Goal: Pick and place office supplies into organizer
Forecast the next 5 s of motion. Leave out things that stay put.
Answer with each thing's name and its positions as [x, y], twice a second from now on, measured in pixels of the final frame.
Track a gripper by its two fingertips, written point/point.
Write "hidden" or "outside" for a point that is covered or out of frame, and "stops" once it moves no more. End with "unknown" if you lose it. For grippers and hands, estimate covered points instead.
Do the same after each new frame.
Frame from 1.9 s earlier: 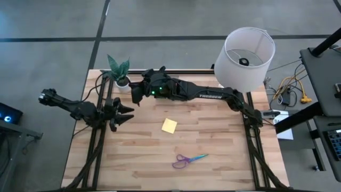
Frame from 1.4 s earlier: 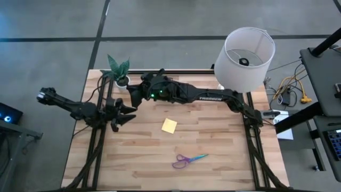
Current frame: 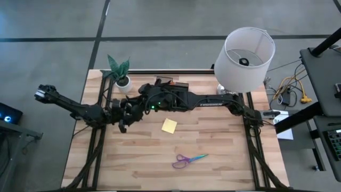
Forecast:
dark pen: [134, 107] [135, 108] [136, 107] [136, 106] [136, 106] [136, 102] [141, 99] [143, 104] [142, 110] [145, 112] [150, 109]
robot's left gripper: [139, 108]/[138, 113] [139, 109]/[138, 113] [139, 110]/[139, 113] [139, 111]/[139, 111] [139, 109]/[139, 109] [137, 104]/[137, 105] [143, 107]/[143, 107] [143, 113]/[142, 113] [137, 117]/[137, 117] [141, 122]/[141, 121] [146, 120]/[146, 120]
robot's right gripper: [129, 101]/[129, 100] [131, 101]/[131, 100] [131, 100]/[131, 99] [131, 100]/[131, 99] [136, 101]/[138, 100] [174, 91]/[178, 88] [179, 95]/[183, 93] [175, 97]/[180, 94] [166, 95]/[171, 93] [164, 95]/[168, 93] [164, 95]/[168, 92]

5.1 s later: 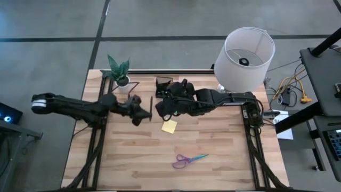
dark pen: [151, 109] [163, 96] hidden hidden hidden hidden hidden hidden hidden hidden hidden
robot's left gripper: [148, 115]/[148, 115] [154, 97]/[154, 96] [163, 84]/[163, 84] [166, 78]/[166, 77] [166, 80]/[166, 78] [166, 81]/[165, 77] [168, 89]/[168, 84] [169, 88]/[169, 85] [170, 94]/[169, 93] [160, 102]/[158, 103] [130, 94]/[128, 96]
robot's right gripper: [164, 95]/[168, 92] [164, 94]/[168, 91] [167, 87]/[170, 83] [168, 85]/[170, 80] [168, 84]/[170, 80] [168, 84]/[170, 80] [167, 84]/[169, 80] [167, 84]/[169, 80] [167, 84]/[169, 80] [164, 81]/[165, 77] [162, 81]/[164, 77]

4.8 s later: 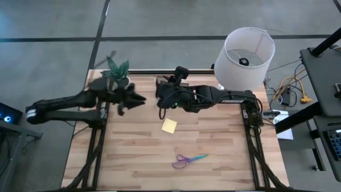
robot's left gripper: [142, 99]/[141, 102] [124, 93]/[122, 95] [123, 93]/[121, 95] [124, 93]/[122, 96] [125, 93]/[124, 96] [123, 81]/[124, 84] stops
robot's right gripper: [162, 80]/[164, 77] [160, 81]/[162, 77] [153, 85]/[156, 82] [164, 112]/[167, 110] [170, 105]/[176, 102] [167, 96]/[174, 97] [171, 91]/[177, 94] [169, 92]/[175, 94] [170, 91]/[174, 92] [171, 89]/[172, 89] [170, 88]/[170, 88]

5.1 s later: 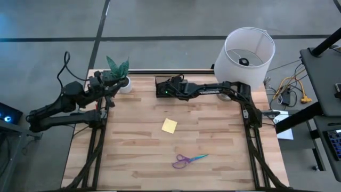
robot's right gripper: [169, 88]/[169, 88] [172, 90]/[174, 91] [169, 87]/[174, 89] [170, 87]/[173, 88] [169, 86]/[171, 86] [166, 84]/[168, 84] [162, 79]/[162, 79] [164, 68]/[165, 68] [164, 69]/[164, 69] [161, 76]/[164, 75] [160, 76]/[165, 75]

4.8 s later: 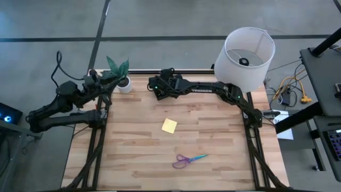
robot's left gripper: [118, 77]/[120, 81] [119, 76]/[121, 79] [119, 75]/[121, 78] [122, 79]/[123, 82] [123, 84]/[125, 87] [122, 87]/[124, 90] stops
robot's right gripper: [161, 76]/[164, 75] [158, 76]/[163, 76] [155, 111]/[157, 106] [167, 125]/[170, 121] [168, 125]/[167, 120] [169, 120]/[167, 116] [166, 123]/[164, 119] [169, 123]/[167, 120] [170, 121]/[170, 121] [169, 108]/[169, 108] [187, 83]/[187, 83]

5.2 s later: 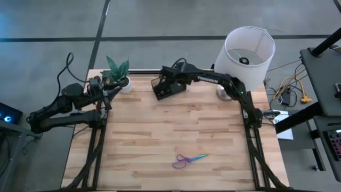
purple and blue scissors: [187, 161] [187, 161] [187, 161] [187, 161] [187, 161] [187, 161] [187, 161] [188, 161] [186, 156] [181, 149] [171, 122]
robot's right gripper: [184, 78]/[184, 78] [182, 80]/[182, 80] [178, 80]/[180, 80] [173, 90]/[177, 88] [180, 133]/[180, 128] [182, 163]/[182, 157] [179, 167]/[180, 162] [180, 163]/[181, 158] [181, 162]/[181, 158] [178, 156]/[179, 154] [167, 120]/[169, 119]

